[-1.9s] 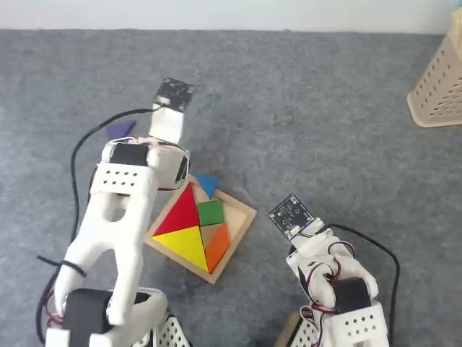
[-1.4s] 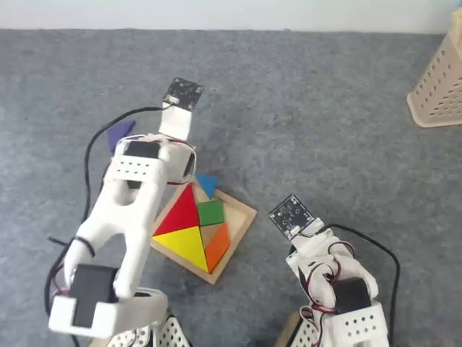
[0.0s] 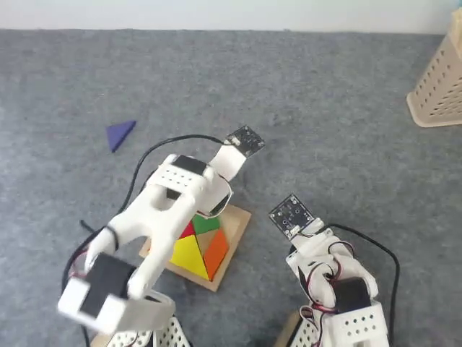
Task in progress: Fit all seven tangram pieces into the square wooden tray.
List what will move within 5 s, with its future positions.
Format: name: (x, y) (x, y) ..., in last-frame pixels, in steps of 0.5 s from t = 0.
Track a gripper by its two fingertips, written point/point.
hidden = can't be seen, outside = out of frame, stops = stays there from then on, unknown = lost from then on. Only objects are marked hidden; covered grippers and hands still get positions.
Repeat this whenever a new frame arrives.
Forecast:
left gripper: (204, 200)/(208, 202) (199, 198)/(203, 200) (194, 196)/(198, 198) (189, 194)/(193, 197) (195, 190)/(198, 192) (203, 194)/(207, 197) (205, 198)/(209, 200) (202, 208)/(206, 210) (203, 214)/(206, 216) (202, 213)/(205, 215) (195, 213)/(198, 215)

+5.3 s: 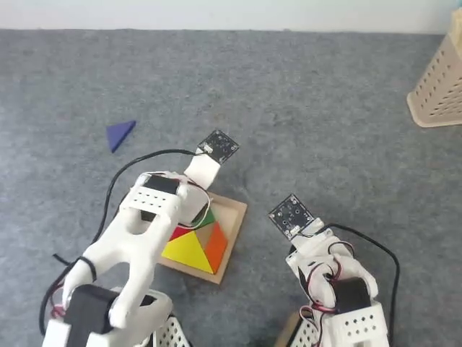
left gripper: (186, 212)/(189, 214) (186, 211)/(189, 213) (186, 212)/(189, 214) (186, 213)/(190, 215) (188, 229)/(192, 231) (155, 207)/(159, 208) (133, 154)/(137, 156) (123, 137)/(128, 140) (120, 140)/(124, 142) (120, 140)/(125, 142) (124, 139)/(128, 140)

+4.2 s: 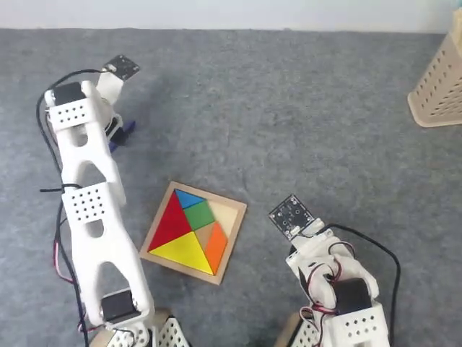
purple triangle piece: (119, 134) (120, 137) (121, 140) (123, 160) (125, 187) (125, 187) (125, 187) (126, 187) stops
left gripper: (118, 141)/(123, 143) (122, 140)/(126, 141) (125, 139)/(130, 139) (125, 154)/(130, 154) (113, 170)/(118, 170) (120, 181)/(125, 183) (130, 193)/(134, 195) (127, 195)/(132, 198) (120, 192)/(125, 194) (113, 187)/(142, 174) (109, 188)/(150, 168)

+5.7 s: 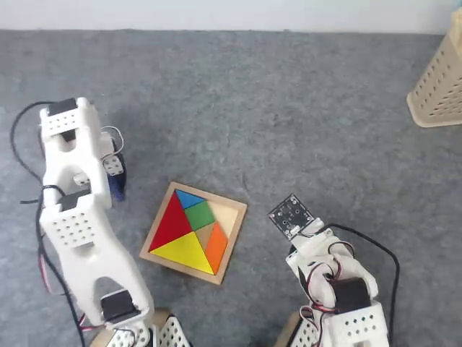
purple triangle piece: (117, 183) (118, 173) (166, 177) (179, 187) (192, 198) (202, 206) stops
left gripper: (113, 188)/(123, 186) (115, 178)/(124, 176) (162, 183)/(172, 181) (175, 194)/(185, 193) (188, 205)/(198, 204) (199, 213)/(208, 213) (198, 213)/(209, 212) (193, 210)/(207, 211) (173, 204)/(183, 205) (153, 198)/(158, 200) (185, 205)/(189, 207)

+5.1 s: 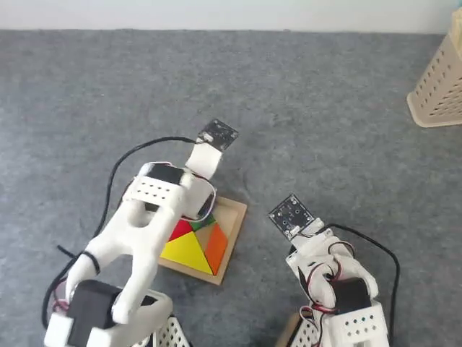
purple triangle piece: (204, 205) (217, 204) (221, 207) (226, 210) (229, 212) (228, 213) (225, 218) stops
left gripper: (191, 207)/(195, 209) (191, 201)/(194, 203) (195, 201)/(199, 203) (200, 200)/(204, 203) (210, 189)/(214, 192) (226, 205)/(230, 207) (221, 212)/(225, 214) (210, 210)/(213, 212) (190, 162)/(193, 163) (173, 167)/(176, 168) (141, 209)/(145, 211)

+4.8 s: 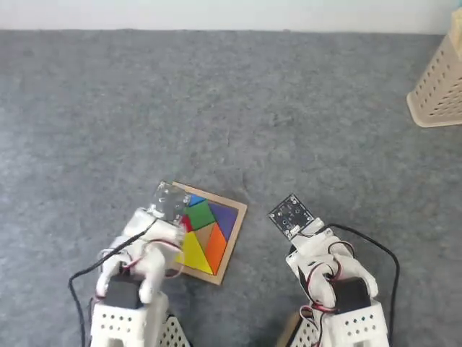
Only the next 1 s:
left gripper: (160, 210)/(163, 212) (113, 208)/(117, 210) (142, 221)/(145, 223)

